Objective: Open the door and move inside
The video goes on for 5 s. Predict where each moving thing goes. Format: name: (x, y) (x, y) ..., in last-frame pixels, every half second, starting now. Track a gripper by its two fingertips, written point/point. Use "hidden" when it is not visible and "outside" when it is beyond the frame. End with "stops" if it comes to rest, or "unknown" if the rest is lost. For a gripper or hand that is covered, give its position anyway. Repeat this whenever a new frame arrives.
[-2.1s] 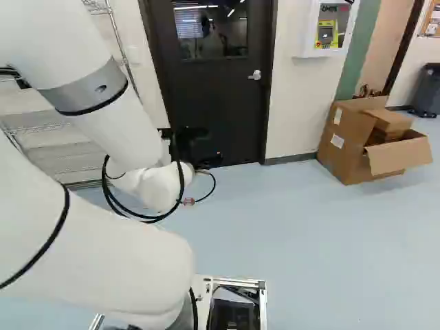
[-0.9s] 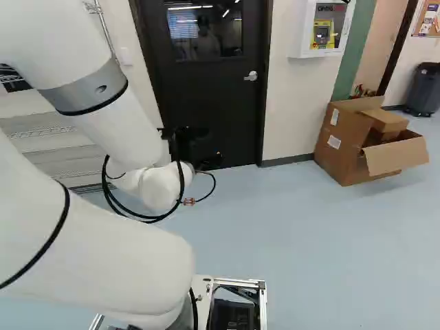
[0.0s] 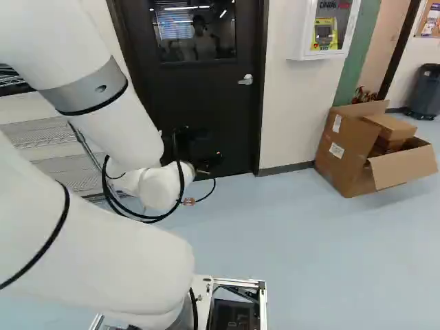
dark door with window and lever handle: (197, 84) (190, 87) (181, 91) (175, 94) (173, 97) (168, 100) stops
black robot gripper: (194, 152)/(218, 154) (194, 152)/(218, 154) (194, 152)/(218, 154) (194, 152)/(218, 154) (194, 152)/(218, 154) (195, 150)/(219, 152) (195, 142)/(219, 144) (196, 131)/(220, 133) (197, 120)/(221, 122) (197, 110)/(221, 112) (198, 101)/(221, 103)

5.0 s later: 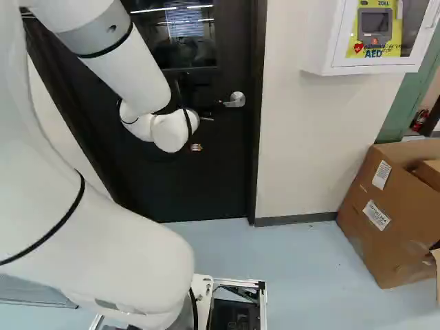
black robot gripper: (198, 101)/(221, 103) (199, 93)/(221, 95) (200, 89)/(222, 91) (202, 90)/(223, 92) (203, 96)/(224, 98) (205, 102)/(225, 104) (206, 108)/(226, 110) (206, 113)/(226, 115) (205, 111)/(227, 113) (205, 104)/(228, 106) (205, 96)/(229, 98)

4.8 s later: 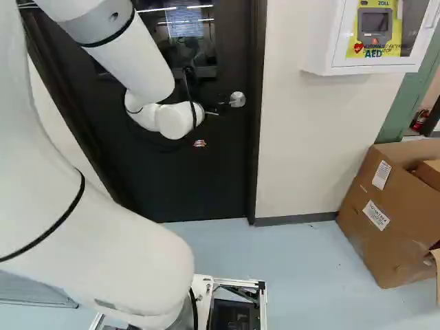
black robot gripper: (204, 99)/(228, 101) (207, 92)/(230, 94) (211, 92)/(233, 94) (212, 93)/(233, 96) (212, 100)/(232, 102) (212, 107)/(232, 109) (212, 108)/(233, 110) (212, 105)/(234, 107) (211, 99)/(234, 101) (211, 93)/(234, 96) (213, 91)/(235, 93)

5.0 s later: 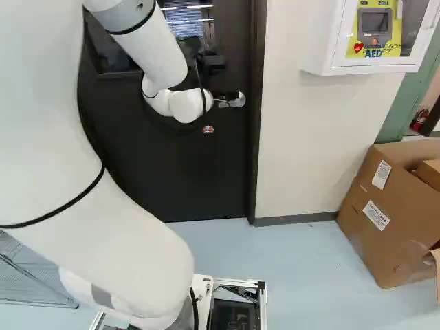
black robot gripper: (213, 91)/(235, 93) (213, 95)/(234, 97) (214, 99)/(234, 101) (214, 102)/(233, 105) (214, 109)/(233, 111) (214, 115)/(232, 118) (215, 117)/(232, 119) (215, 116)/(232, 118) (214, 115)/(230, 117) (211, 113)/(226, 115) (206, 112)/(221, 114)

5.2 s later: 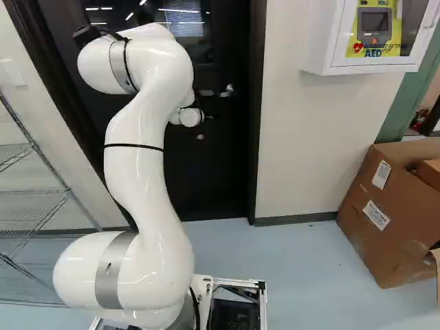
black robot gripper: (203, 112)/(219, 114) (197, 111)/(212, 113) (194, 111)/(208, 112) (193, 111)/(208, 112) (194, 111)/(209, 113) (193, 112)/(210, 114) (193, 114)/(210, 116) (192, 116)/(211, 118) (192, 118)/(212, 120) (192, 120)/(213, 122) (192, 123)/(214, 125)

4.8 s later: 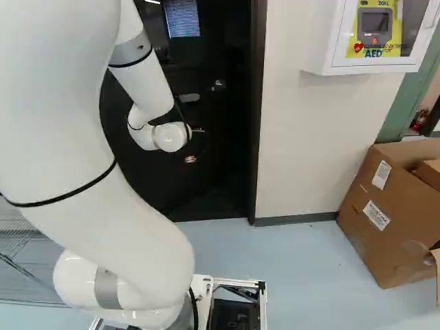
dark door with window and lever handle: (157, 93) (157, 93) (157, 93) (156, 94) (154, 96) (152, 99) (150, 102) (148, 107) (147, 112) stops

